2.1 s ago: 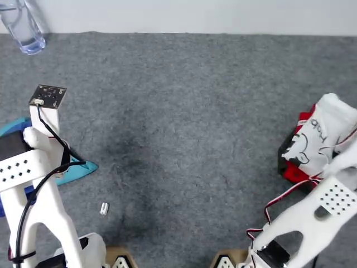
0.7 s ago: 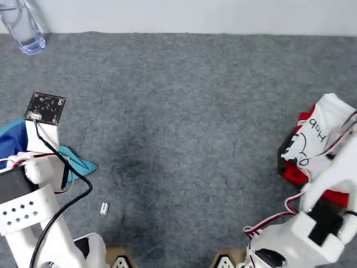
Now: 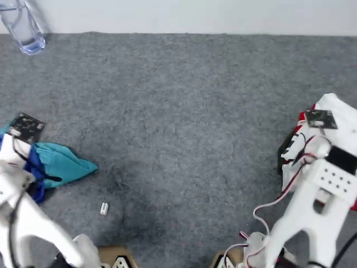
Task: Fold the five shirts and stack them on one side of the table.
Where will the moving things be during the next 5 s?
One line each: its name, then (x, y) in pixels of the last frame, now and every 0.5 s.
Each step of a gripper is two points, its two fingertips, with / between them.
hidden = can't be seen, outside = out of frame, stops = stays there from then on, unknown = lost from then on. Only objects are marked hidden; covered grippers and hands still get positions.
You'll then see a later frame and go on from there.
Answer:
blue printed T-shirt: (10, 167) (11, 168) (14, 161) (20, 150) (70, 147) (145, 162) (153, 174) stops
left gripper: (7, 162)/(32, 173) (8, 166)/(20, 171) (11, 146)/(19, 149) (16, 111)/(24, 113) (68, 82)/(76, 84) (143, 83)/(163, 89) (128, 108)/(164, 123) (97, 136)/(128, 151) (111, 170)/(134, 186) (140, 186)/(155, 208) (144, 187)/(152, 201)
right gripper: (308, 159)/(291, 165) (304, 160)/(291, 165) (301, 161)/(290, 165) (299, 162)/(289, 166) (297, 163)/(287, 168) (296, 164)/(286, 169) (291, 162)/(282, 167) (273, 158)/(265, 164) (260, 156)/(252, 162) (267, 156)/(260, 162) (271, 157)/(264, 162)

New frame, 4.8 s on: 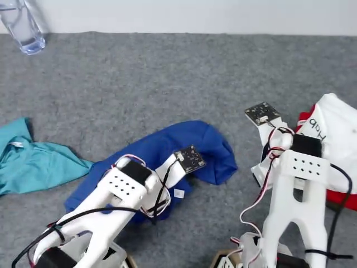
blue printed T-shirt: (153, 174) (151, 170) (150, 171) (153, 175) (153, 176) (153, 176) (150, 172) (136, 166) (126, 169) (123, 169) (123, 169)
left gripper: (147, 193)/(157, 212) (140, 178)/(146, 186) (134, 168)/(142, 177) (140, 184)/(154, 204) (158, 195)/(168, 217) (166, 203)/(170, 209) (151, 182)/(156, 187) (101, 147)/(107, 151) (72, 151)/(78, 154) (62, 153)/(69, 156) (62, 153)/(69, 156)
right gripper: (268, 156)/(261, 162) (273, 157)/(266, 163) (273, 157)/(266, 163) (273, 157)/(266, 163) (273, 157)/(266, 163) (273, 157)/(266, 163) (273, 157)/(266, 163) (267, 161)/(260, 167) (219, 177)/(213, 188) (176, 188)/(170, 205) (158, 190)/(151, 210)

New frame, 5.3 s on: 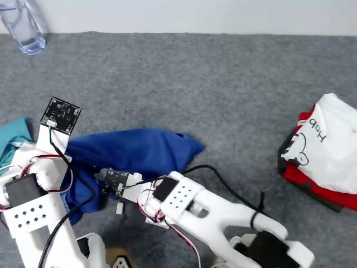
blue printed T-shirt: (123, 169) (123, 169) (123, 169) (122, 166) (122, 162) (122, 162) (122, 162) (136, 157) (151, 152) (165, 147) (180, 158)
left gripper: (62, 153)/(69, 156) (62, 153)/(69, 156) (62, 153)/(69, 156) (62, 153)/(69, 156) (62, 153)/(69, 156) (62, 153)/(69, 156) (62, 154)/(69, 157) (74, 145)/(80, 148) (85, 135)/(92, 139) (96, 126)/(103, 131) (112, 162)/(120, 171)
right gripper: (151, 190)/(144, 210) (151, 188)/(146, 200) (156, 171)/(152, 180) (159, 171)/(153, 185) (162, 170)/(153, 190) (152, 173)/(143, 194) (144, 179)/(139, 186) (175, 156)/(170, 163) (206, 134)/(200, 140) (237, 112)/(231, 117) (247, 112)/(241, 118)

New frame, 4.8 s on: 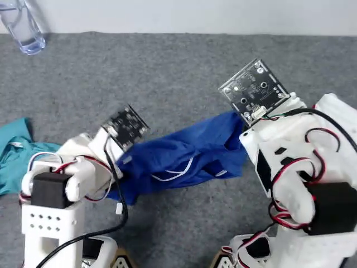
blue printed T-shirt: (177, 159) (183, 157) (183, 159) (182, 160) (182, 161) (182, 160) (182, 159) (183, 160) (186, 161) stops
left gripper: (114, 161)/(120, 166) (109, 163)/(120, 178) (119, 159)/(141, 193) (137, 173)/(155, 202) (154, 187)/(169, 210) (158, 189)/(171, 206) (159, 187)/(168, 199) (159, 189)/(168, 203) (158, 192)/(168, 214) (158, 197)/(169, 222) (161, 204)/(169, 214)
right gripper: (243, 117)/(237, 123) (253, 105)/(248, 111) (258, 99)/(252, 104) (258, 102)/(252, 108) (258, 105)/(253, 111) (258, 106)/(253, 112) (258, 106)/(253, 112) (262, 106)/(256, 111) (268, 105)/(263, 111) (273, 104)/(268, 110) (273, 104)/(268, 110)

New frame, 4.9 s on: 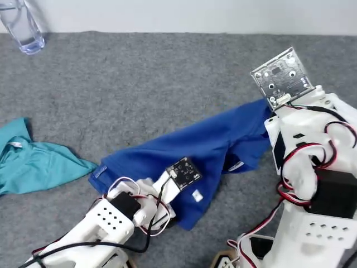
blue printed T-shirt: (187, 162) (187, 160) (190, 155) (186, 145) (192, 135) (220, 147) (234, 167) (229, 175) stops
left gripper: (162, 205)/(171, 217) (158, 197)/(165, 203) (130, 166)/(137, 172) (91, 137)/(98, 143) (62, 119)/(69, 126) (73, 120)/(80, 126) (103, 138)/(114, 149) (145, 166)/(160, 186) (166, 173)/(181, 190) (173, 169)/(189, 186) (188, 169)/(201, 190)
right gripper: (273, 104)/(268, 110) (273, 104)/(268, 110) (273, 104)/(268, 110) (282, 95)/(276, 100) (320, 74)/(313, 79) (343, 68)/(334, 77) (308, 85)/(299, 95) (285, 103)/(278, 110) (282, 106)/(275, 112) stops

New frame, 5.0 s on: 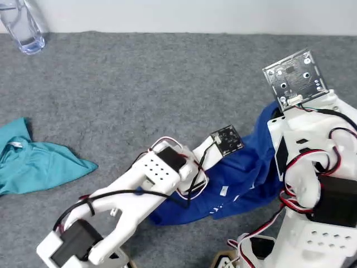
blue printed T-shirt: (228, 176) (228, 176) (228, 176) (228, 176) (224, 174) (208, 162) (191, 156) (187, 170) (191, 197) (179, 167) (177, 152)
left gripper: (188, 169)/(201, 190) (193, 173)/(204, 192) (199, 176)/(208, 194) (202, 179)/(208, 188) (186, 165)/(192, 171) (131, 127)/(138, 131) (57, 104)/(64, 106) (0, 117)/(1, 119) (0, 166)/(6, 170) (39, 121)/(47, 127) (75, 93)/(83, 98)
right gripper: (281, 107)/(274, 113) (281, 107)/(274, 113) (281, 107)/(274, 113) (281, 107)/(274, 113) (282, 107)/(275, 113) (286, 102)/(279, 108) (310, 108)/(304, 114) (356, 140)/(354, 146) (349, 167)/(340, 171) (294, 96)/(286, 101) (269, 67)/(262, 73)

